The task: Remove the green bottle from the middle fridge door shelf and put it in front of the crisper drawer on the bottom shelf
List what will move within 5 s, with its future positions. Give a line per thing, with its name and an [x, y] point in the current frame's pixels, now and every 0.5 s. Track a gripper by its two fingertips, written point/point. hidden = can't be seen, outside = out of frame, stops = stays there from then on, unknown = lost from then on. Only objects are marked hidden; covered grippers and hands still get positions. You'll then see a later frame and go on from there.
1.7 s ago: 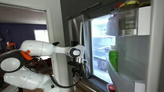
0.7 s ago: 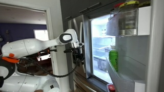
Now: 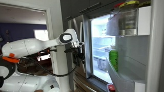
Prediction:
green bottle: [114, 60] [114, 60] [114, 60] [114, 60] [114, 60] [115, 60] [116, 58] [116, 56] [115, 53] [113, 50] [107, 46]
gripper: [84, 64]/[79, 64] [94, 55]/[89, 56] [102, 52]/[98, 53] [105, 53]/[101, 53] [112, 53]/[107, 54] [117, 55]/[112, 55] [120, 55]/[114, 55] [120, 54]/[116, 54] [118, 45]/[114, 48] [114, 43]/[111, 48] [107, 40]/[104, 45]

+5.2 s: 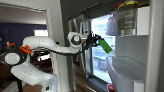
green bottle: [105, 45] [103, 49] [103, 50] [103, 51] [103, 57] [104, 62] [104, 67] [105, 71] stops
gripper: [104, 39]/[102, 44] [103, 43]/[100, 47] [105, 47]/[101, 49] [105, 47]/[101, 49] [105, 53]/[101, 54] [106, 59]/[102, 59] [107, 63]/[103, 63] [108, 67]/[104, 66] [109, 67]/[104, 67] [110, 66]/[104, 66] [107, 65]/[101, 65]

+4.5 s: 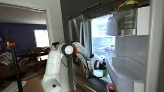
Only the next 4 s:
gripper: [109, 66]/[104, 66] [106, 65]/[101, 65] [108, 66]/[103, 66] [107, 65]/[102, 65] [105, 63]/[99, 63] [105, 59]/[99, 60] [102, 55]/[96, 56] [98, 54]/[93, 54] [97, 55]/[92, 55]

